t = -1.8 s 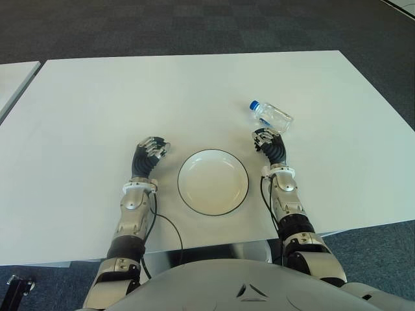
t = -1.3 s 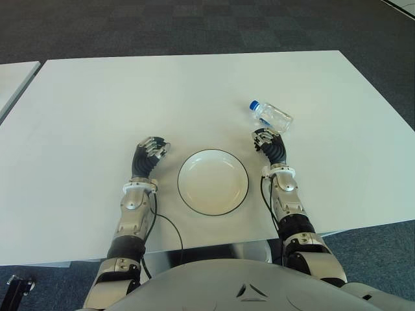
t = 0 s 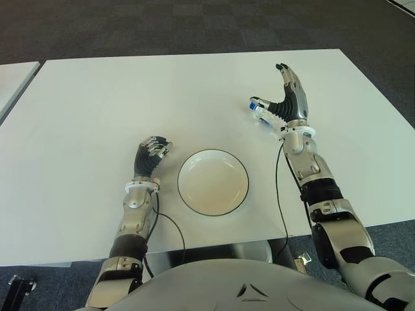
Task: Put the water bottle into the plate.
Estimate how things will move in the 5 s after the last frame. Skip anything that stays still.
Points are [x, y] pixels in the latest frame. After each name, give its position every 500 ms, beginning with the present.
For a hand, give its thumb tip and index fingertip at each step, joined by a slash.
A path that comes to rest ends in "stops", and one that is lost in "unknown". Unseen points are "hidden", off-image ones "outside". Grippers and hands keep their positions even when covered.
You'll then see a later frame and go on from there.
clear water bottle with blue cap: [272, 117] [272, 117] [272, 117] [272, 116] [270, 117] [266, 119] [264, 121] [264, 121] [264, 120] [266, 119] [269, 114]
right robot hand: [251, 99]/[281, 64] [254, 89]/[280, 67] [256, 96]/[278, 83] [257, 107]/[277, 99] [255, 118]/[276, 109] [254, 128]/[275, 114] [257, 135]/[277, 116] [258, 136]/[279, 116] [260, 135]/[282, 115] [259, 131]/[282, 116] [260, 126]/[281, 117]

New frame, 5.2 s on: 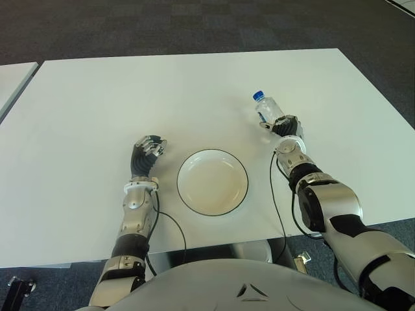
clear water bottle with blue cap: [271, 112] [268, 104] [259, 93] [242, 89] [223, 107] [207, 137] [203, 160] [208, 171] [212, 177] [215, 174] [216, 181]
right robot hand: [260, 124]/[280, 118] [258, 117]/[278, 115] [249, 109]/[268, 102] [234, 110]/[252, 91] [220, 129]/[232, 99] [212, 157]/[213, 121] [214, 177]/[207, 141] [222, 186]/[212, 151] [228, 190]/[216, 156] [230, 188]/[220, 152] [226, 187]/[213, 149]

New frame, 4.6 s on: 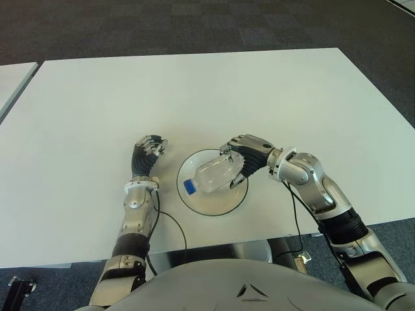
clear water bottle with blue cap: [216, 173] [216, 183] [217, 190] [218, 189] [218, 187] [218, 185] [218, 185] [219, 185] [219, 186] [219, 189] [220, 191]
right robot hand: [231, 187]/[221, 152] [225, 187]/[211, 149] [221, 185]/[204, 146] [219, 184]/[202, 145] [218, 183]/[201, 144] [217, 174]/[205, 130] [223, 153]/[226, 103] [234, 139]/[248, 99] [243, 137]/[255, 113] [244, 138]/[255, 121] [246, 139]/[255, 129]

